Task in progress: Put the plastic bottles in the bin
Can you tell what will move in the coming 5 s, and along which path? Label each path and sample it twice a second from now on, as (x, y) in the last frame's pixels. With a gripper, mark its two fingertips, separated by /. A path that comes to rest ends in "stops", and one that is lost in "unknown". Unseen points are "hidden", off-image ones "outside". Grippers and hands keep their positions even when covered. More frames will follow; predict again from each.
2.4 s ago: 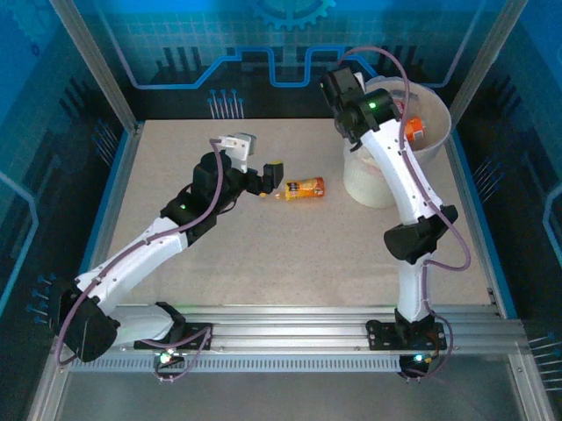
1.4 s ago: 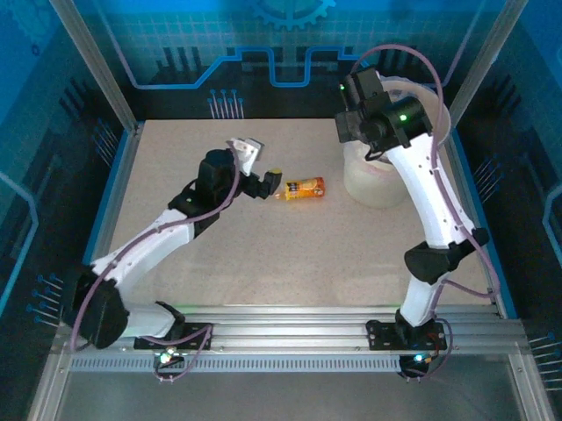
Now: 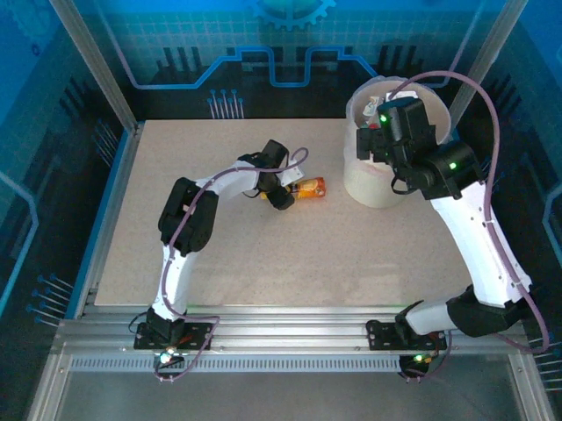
orange-label plastic bottle: (296, 189) (290, 182) (284, 154) (291, 136) (301, 138) (311, 139) hidden hidden hidden hidden hidden
robot's left gripper: (276, 187)/(287, 203) (271, 191)/(280, 202) (261, 156)/(275, 163) (278, 153)/(290, 157) (291, 158)/(300, 161) (295, 162)/(307, 169) (281, 155)/(299, 165) (284, 145)/(305, 146) (328, 126)/(348, 119) (342, 129)/(360, 122) (346, 121)/(358, 116)
robot's right gripper: (369, 137)/(413, 135) (364, 144)/(406, 145) (356, 141)/(395, 145) (315, 133)/(345, 135) (292, 131)/(318, 130) (299, 124)/(312, 123) (367, 84)/(388, 82) (434, 61)/(459, 60) (445, 75)/(468, 76) (442, 80)/(464, 81) (435, 84)/(456, 85)

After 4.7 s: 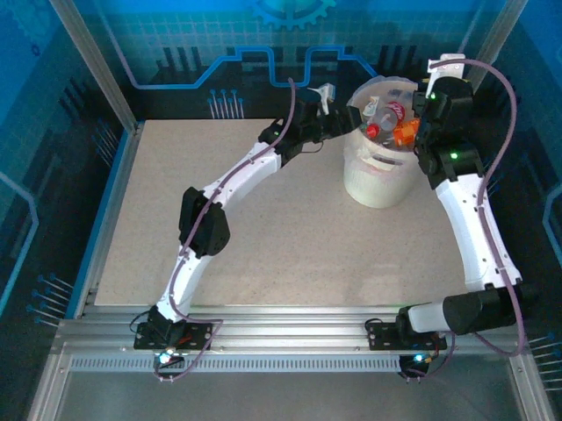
robot's left gripper: (343, 123)/(359, 118) (343, 117)/(355, 113) (332, 111)/(343, 106) (325, 116)/(338, 111) (318, 117)/(333, 110) (311, 121)/(328, 114) (307, 117)/(324, 110) (306, 125)/(322, 119) (305, 127)/(322, 122) (304, 126)/(321, 121) (276, 126)/(299, 118)
robot's right gripper: (435, 82)/(456, 83) (433, 89)/(454, 90) (419, 105)/(439, 106) (417, 117)/(435, 119) (418, 122)/(438, 126) (406, 129)/(436, 133) (415, 112)/(449, 119) (417, 115)/(432, 119) (404, 133)/(415, 135) (399, 136)/(418, 140) (406, 139)/(443, 146)

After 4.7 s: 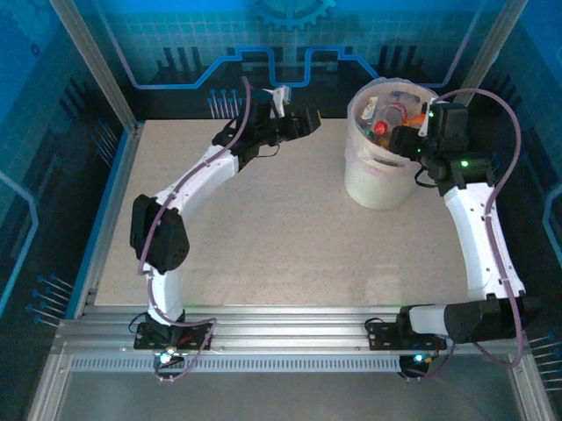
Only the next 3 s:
robot's left gripper: (298, 125)/(318, 119) (258, 133)/(282, 126) (201, 182)/(231, 176) (172, 191)/(204, 184) (165, 192)/(196, 187) (173, 196)/(203, 194) (184, 197)/(213, 197)
robot's right gripper: (399, 137)/(424, 142) (404, 153)/(444, 160) (396, 215)/(432, 222) (392, 219)/(425, 227) (391, 199)/(422, 204) (383, 195)/(415, 196) (375, 198)/(406, 195)

